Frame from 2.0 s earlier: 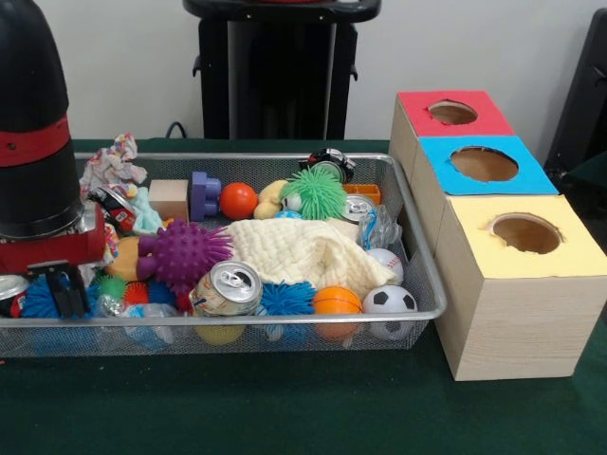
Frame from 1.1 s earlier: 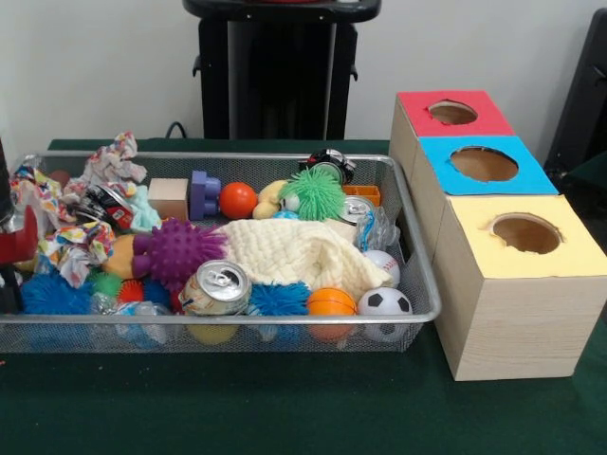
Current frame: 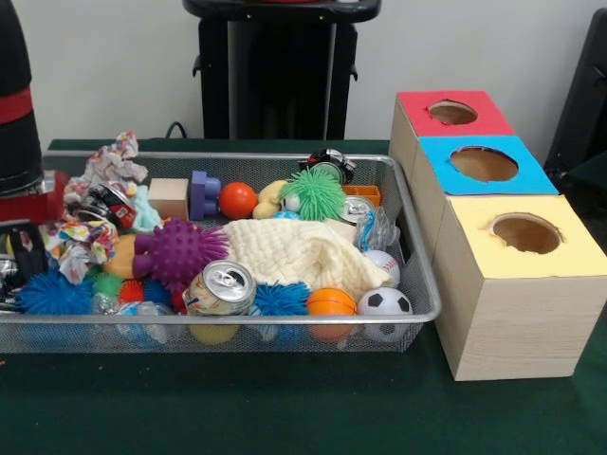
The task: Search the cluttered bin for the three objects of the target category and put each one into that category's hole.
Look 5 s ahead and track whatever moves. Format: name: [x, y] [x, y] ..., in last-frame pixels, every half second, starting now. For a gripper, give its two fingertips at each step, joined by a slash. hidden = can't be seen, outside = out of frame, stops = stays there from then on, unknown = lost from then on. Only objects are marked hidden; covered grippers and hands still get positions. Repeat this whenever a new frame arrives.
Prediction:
crumpled polka-dot paper: [108, 168] [112, 169] [116, 169] [116, 169] [118, 169] [120, 169] [121, 169] [121, 173] [117, 173] [119, 169] [120, 167]
large crumpled polka-dot paper: [40, 196] [40, 194] [41, 193] [41, 193] [41, 192] [41, 191] [43, 189] [49, 186] [50, 182] stops
small crumpled polka-dot paper: [81, 248] [83, 246] [98, 249] [98, 249] [100, 248] [103, 247] [104, 253] stops
crushed black and red can: [107, 207] [112, 207] [113, 206] [114, 206] [120, 204] [124, 204] [129, 203] [135, 204] [138, 213] [130, 212] [124, 208]
black soda can: [4, 282] [8, 281] [12, 268] stops
mint green cloth: [133, 211] [135, 211] [135, 211] [135, 211] [135, 211] [134, 212] [132, 213] [128, 214] [123, 210] stops
yellow tennis ball: [23, 246] [25, 243] [30, 239] [32, 238] stops
gripper: [29, 279]/[29, 279] [24, 266]/[24, 266] [36, 259]/[36, 259] [38, 259]/[38, 259] [48, 255]/[48, 255] [58, 238]/[58, 238] [93, 217]/[93, 217] [117, 209]/[117, 209] [133, 206]/[133, 206] [190, 203]/[190, 203] [213, 196]/[213, 196]

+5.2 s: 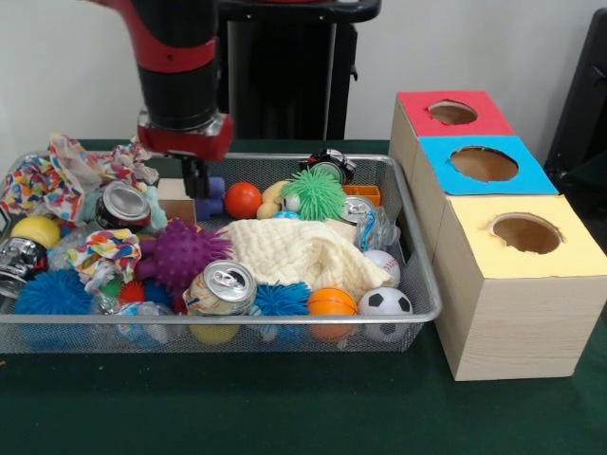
large crumpled polka-dot paper: [50, 180] [40, 186] [23, 196] [19, 200] [14, 204] [22, 202] [28, 202] [28, 202] [27, 199] [30, 196] [33, 194]
small crumpled polka-dot paper: [104, 258] [105, 262] [106, 270] [105, 274] [101, 278] [103, 282] [105, 286] [104, 286] stops
crushed black and red can: [123, 207] [110, 215] [90, 228] [92, 231] [94, 237] [94, 242] [95, 248] [91, 249] [85, 248] stops
black soda can: [17, 267] [13, 260] [5, 249] [6, 257] [9, 273] [7, 278] [5, 283] [5, 283] [7, 280] stops
mint green cloth: [121, 209] [124, 215] [128, 220] [128, 219] [128, 218] [129, 221] [129, 224] [126, 225] [120, 222] [114, 219] [112, 217]
gripper: [198, 197]/[198, 197] [128, 231]/[128, 231] [107, 246]/[107, 246] [106, 248]/[106, 248] [106, 251]/[106, 251] [107, 256]/[107, 256] [103, 265]/[103, 265] [103, 265]/[103, 265] [103, 258]/[103, 258] [109, 226]/[109, 226] [129, 187]/[129, 187]

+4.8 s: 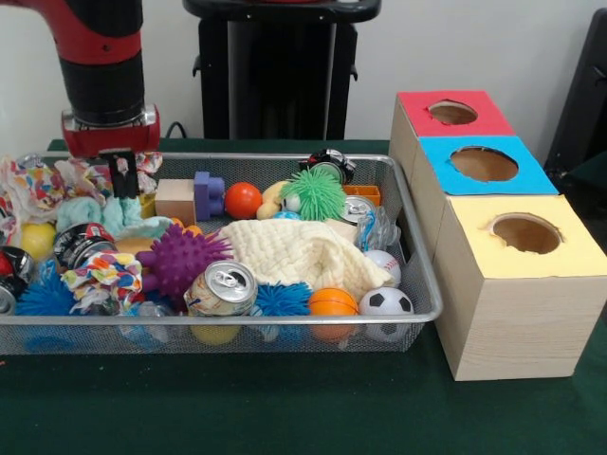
crumpled polka-dot paper: [122, 174] [123, 174] [122, 173] [115, 172] [107, 169] [111, 169] [112, 167] [135, 161] [175, 150] [178, 152] [181, 164]
large crumpled polka-dot paper: [33, 194] [32, 195] [27, 196] [17, 195] [13, 185] [20, 171] stops
gripper: [122, 201]/[122, 201] [125, 189]/[125, 189] [80, 223]/[80, 223] [70, 224]/[70, 224] [41, 187]/[41, 187] [55, 165]/[55, 165] [85, 173]/[85, 173] [149, 166]/[149, 166] [193, 147]/[193, 147] [217, 132]/[217, 132] [219, 135]/[219, 135]

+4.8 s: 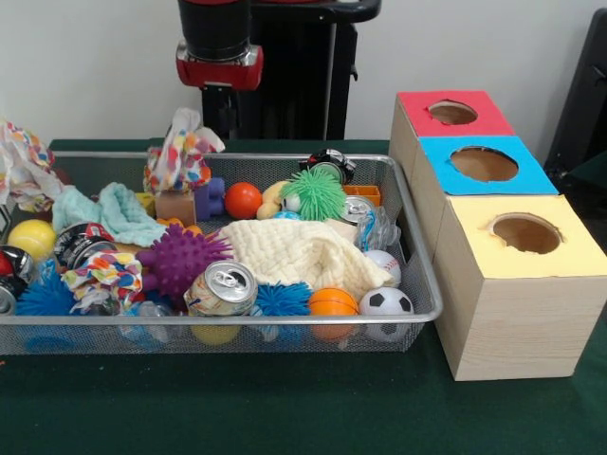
crumpled polka-dot paper: [180, 155] [183, 178] [180, 197] [167, 198] stops
large crumpled polka-dot paper: [19, 168] [19, 168] [18, 169] [14, 174] [13, 175] [16, 176] [22, 172] [28, 166] [45, 159] [71, 157] [119, 162]
gripper: [225, 130]/[225, 130] [176, 163]/[176, 163] [112, 207]/[112, 207] [98, 233]/[98, 233] [91, 246]/[91, 246] [39, 222]/[39, 222] outside outside outside [29, 177]/[29, 177] [78, 178]/[78, 178]

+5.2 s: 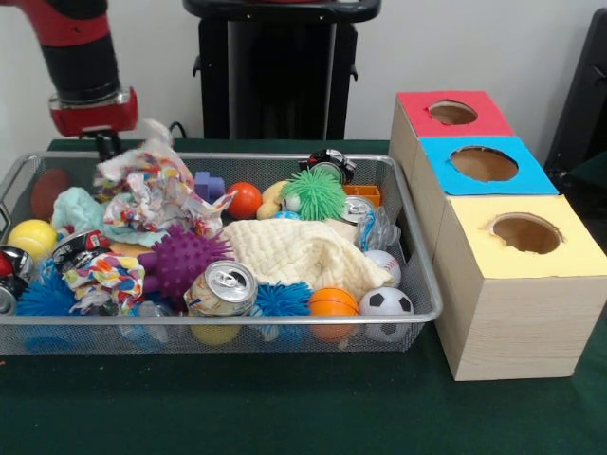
large crumpled polka-dot paper: [144, 165] [142, 169] [131, 171] [101, 191] [81, 203] [81, 205] [100, 238] [123, 275] [123, 261] stops
crushed black and red can: [82, 253] [82, 253] [82, 253] [82, 253] [82, 253] [82, 251] [78, 264] [74, 265] [76, 259] stops
mint green cloth: [104, 216] [104, 216] [102, 216] [99, 219] [95, 223] [95, 225] [87, 217] [83, 210] stops
gripper: [116, 178]/[116, 178] [201, 175]/[201, 175] [175, 185]/[175, 185] [117, 206]/[117, 206] [96, 223]/[96, 223] [97, 225]/[97, 225] [133, 259]/[133, 259] [181, 285]/[181, 285] [147, 234]/[147, 234] [87, 208]/[87, 208] [75, 188]/[75, 188]

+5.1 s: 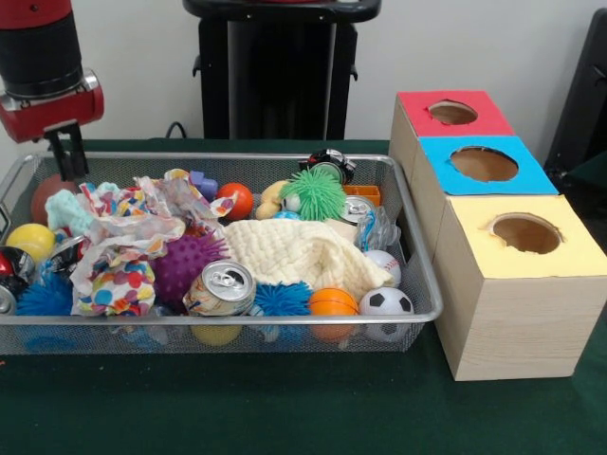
gripper: [72, 182]/[72, 182] [47, 150]/[47, 150] [32, 145]/[32, 145] [28, 148]/[28, 148] [31, 154]/[31, 154] [39, 154]/[39, 154] [48, 154]/[48, 154] [76, 159]/[45, 167] [80, 160]/[48, 169] [96, 171]/[66, 180] [111, 191]/[82, 202]

